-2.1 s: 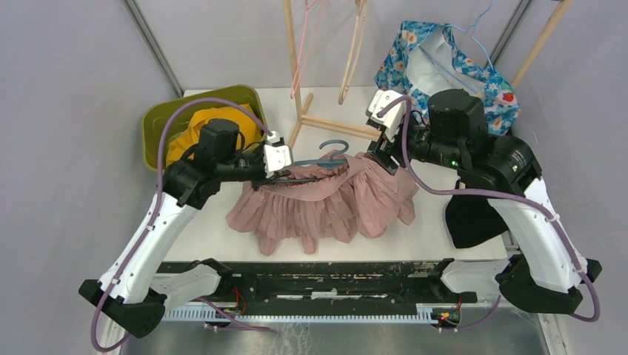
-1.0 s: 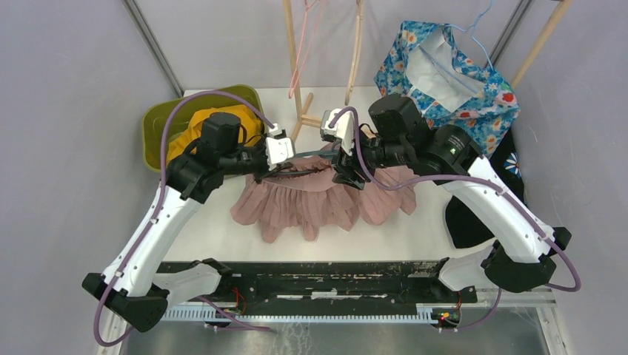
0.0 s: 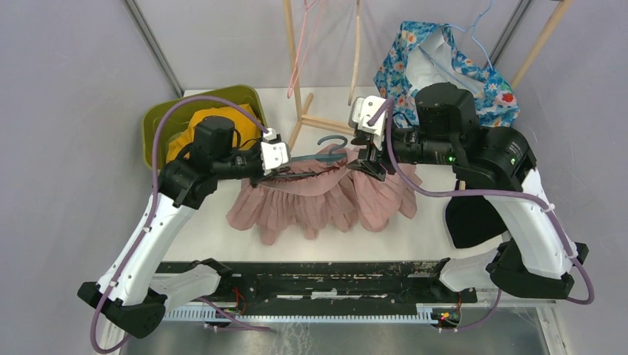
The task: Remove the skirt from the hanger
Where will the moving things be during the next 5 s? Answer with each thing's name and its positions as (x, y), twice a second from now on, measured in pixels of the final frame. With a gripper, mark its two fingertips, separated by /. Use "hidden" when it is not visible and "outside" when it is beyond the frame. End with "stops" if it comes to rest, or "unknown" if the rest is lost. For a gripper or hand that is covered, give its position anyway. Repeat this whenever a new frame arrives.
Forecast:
pink ruffled skirt: (324, 193) (323, 195) (324, 196) (327, 192) (329, 189) (330, 186) (328, 176) (323, 181) (323, 178) (325, 179) (318, 193)
grey-blue plastic hanger: (329, 163) (331, 164) (331, 164) (329, 160) (330, 154) (332, 149) (332, 143) (332, 144) (330, 143) (329, 142) (332, 153)
robot's left gripper: (290, 165)/(290, 167) (292, 166)/(292, 169) (292, 166)/(293, 169) (292, 166)/(292, 169) (292, 165)/(292, 168) (294, 159)/(295, 162) (298, 148)/(299, 151) (296, 151)/(296, 153) (293, 154)/(294, 157) (291, 153)/(292, 156) (290, 160)/(291, 163)
robot's right gripper: (346, 165)/(350, 144) (334, 182)/(336, 163) (337, 180)/(340, 160) (349, 156)/(356, 136) (345, 151)/(351, 133) (344, 158)/(351, 138) (343, 154)/(349, 136) (343, 148)/(349, 133) (352, 132)/(352, 132) (382, 119)/(382, 119) (392, 142)/(392, 142)

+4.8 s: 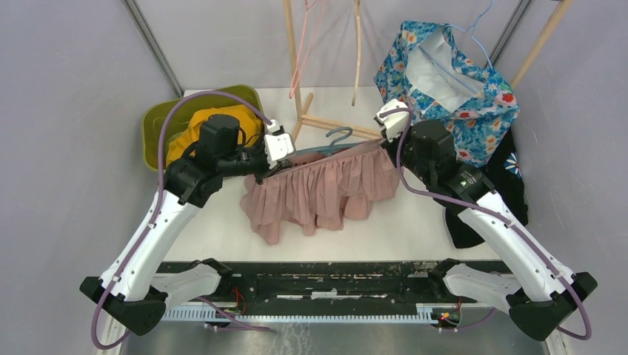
pink ruffled skirt: (320, 191) (315, 195) (310, 191) (309, 182) (322, 169) (331, 179) (335, 193) (336, 191) (336, 192) (336, 190) (330, 187)
grey-blue plastic hanger: (332, 151) (333, 157) (331, 148) (329, 135) (333, 127) (337, 140) (340, 155) stops
robot's left gripper: (290, 159)/(291, 162) (290, 163)/(291, 165) (290, 158)/(291, 161) (280, 132)/(282, 135) (289, 118)/(290, 121) (299, 152)/(300, 155) (303, 155)/(303, 158) (305, 154)/(305, 157) (305, 154)/(306, 157) (304, 151)/(304, 154) (301, 148)/(302, 151)
robot's right gripper: (389, 138)/(389, 138) (388, 151)/(388, 151) (385, 160)/(385, 160) (397, 159)/(397, 159) (403, 155)/(409, 152) (383, 135)/(393, 125) (375, 145)/(383, 132) (360, 149)/(367, 136) (347, 146)/(353, 135) (344, 151)/(350, 139) (347, 148)/(350, 141)

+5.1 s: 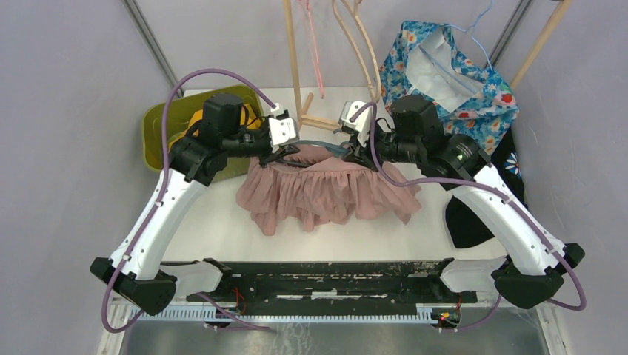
pink ruffled skirt: (328, 186) (335, 190) (345, 176) (354, 165) (355, 167) (354, 167) (347, 161) (353, 164) (349, 171) (340, 139) (332, 118)
grey-blue plastic hanger: (339, 156) (344, 155) (350, 145) (356, 136) (363, 139) (363, 139) (359, 134) (354, 122) (331, 93) (324, 49) (323, 22)
robot's left gripper: (300, 146)/(300, 149) (305, 141)/(306, 144) (301, 108)/(309, 129) (289, 87)/(308, 120) (277, 95)/(297, 123) (296, 108)/(297, 111) (284, 99)/(284, 99) (285, 105)/(285, 105) (310, 136)/(310, 136) (317, 148)/(317, 148) (305, 153)/(305, 153)
robot's right gripper: (346, 152)/(346, 152) (351, 150)/(351, 149) (357, 144)/(357, 144) (364, 138)/(365, 138) (374, 142)/(374, 141) (376, 142)/(377, 141) (374, 138)/(374, 138) (378, 130)/(378, 130) (346, 104)/(347, 103) (327, 53)/(327, 53) (320, 6)/(321, 6)

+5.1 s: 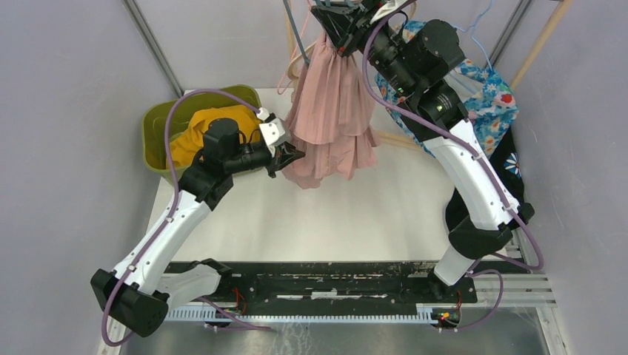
pink ruffled skirt: (331, 116) (336, 138) (347, 160) (340, 165) (346, 167) (347, 168) (345, 173) (344, 169) (337, 174) (332, 168) (330, 169)
grey-blue plastic hanger: (323, 19) (330, 44) (323, 59) (312, 69) (314, 70) (315, 70) (308, 69) (310, 67) (310, 68) (310, 68) (300, 72)
robot's left gripper: (305, 154)/(305, 154) (285, 106)/(304, 137) (311, 108)/(320, 141) (321, 111)/(325, 144) (314, 122)/(321, 152) (322, 112)/(330, 139) (334, 106)/(332, 135) (351, 122)/(348, 146) (350, 130)/(350, 131) (347, 129)/(347, 130) (344, 128)/(345, 130)
robot's right gripper: (319, 2)/(320, 2) (330, 40)/(330, 40) (335, 60)/(336, 59) (326, 77)/(326, 76) (329, 81)/(329, 80) (332, 83)/(333, 83) (329, 87)/(329, 86) (326, 82)/(326, 81) (324, 82)/(324, 81) (322, 86)/(331, 75) (322, 77)/(322, 77)

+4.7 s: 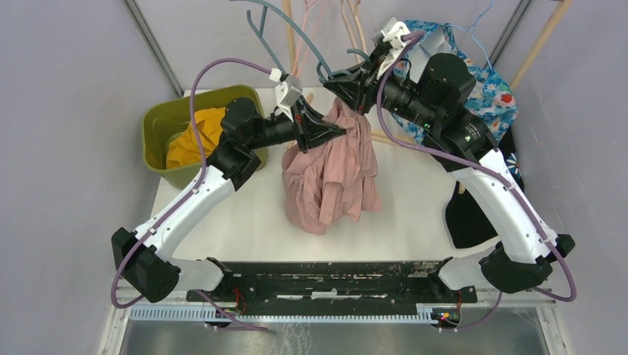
pink ruffled skirt: (332, 169) (330, 169) (330, 171) (331, 173) (332, 175) (327, 186) (325, 201) (311, 168) (258, 134) (201, 101) (189, 114)
grey-blue plastic hanger: (306, 68) (295, 74) (296, 75) (297, 75) (297, 75) (302, 79) (323, 37) (334, 28) (340, 30) (346, 31) (338, 37)
robot's left gripper: (346, 129)/(347, 130) (341, 132)/(342, 133) (341, 132)/(341, 133) (338, 122)/(340, 129) (333, 125)/(334, 125) (331, 135)/(333, 141) (321, 158)/(321, 158) (302, 100)/(302, 100) (234, 39)/(234, 39) (138, 18)/(138, 18) (112, 12)/(112, 12)
robot's right gripper: (324, 81)/(327, 78) (317, 79)/(317, 79) (318, 81)/(318, 81) (327, 77)/(327, 77) (326, 80)/(326, 80) (326, 94)/(326, 94) (349, 48)/(349, 48) (355, 43)/(355, 43) (358, 49)/(358, 49) (366, 47)/(366, 47) (358, 48)/(358, 48)

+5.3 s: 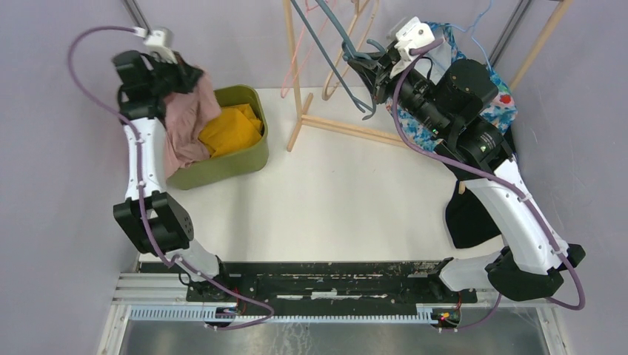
pink ruffled skirt: (186, 123) (212, 123) (219, 128) (212, 125) (210, 125) (215, 127) stops
grey-blue plastic hanger: (334, 40) (330, 45) (332, 49) (343, 56) (372, 69) (393, 50) (407, 35) (409, 24) (413, 12) (416, 24) (419, 34)
pink wire hanger: (304, 42) (309, 43) (313, 41) (316, 42) (316, 42) (316, 42) (319, 41) (319, 41) (315, 43) (309, 42) (304, 40)
wooden hanger: (350, 47) (350, 46) (352, 49) (357, 47) (359, 42) (359, 38) (357, 41) (354, 46) (350, 49) (352, 45) (354, 42)
blue floral garment: (447, 90) (447, 90) (447, 90) (447, 90) (447, 91) (447, 92) (446, 93) (446, 95) (445, 97) (444, 100) (444, 103)
robot's left gripper: (202, 70)/(202, 70) (261, 90)/(261, 90) (268, 115)/(268, 115) (195, 119)/(195, 119) (214, 132)/(227, 130) (225, 93)/(244, 95) (231, 101)/(249, 102) (231, 104)/(249, 105) (231, 106)/(248, 107) (227, 110)/(245, 112) (227, 116)/(245, 117)
robot's right gripper: (354, 55)/(354, 55) (350, 62)/(350, 62) (351, 65)/(351, 65) (362, 68)/(362, 68) (397, 95)/(397, 95) (427, 93)/(427, 93) (426, 73)/(426, 73) (431, 65)/(431, 65) (421, 37)/(421, 37) (418, 22)/(418, 22) (427, 20)/(427, 20)

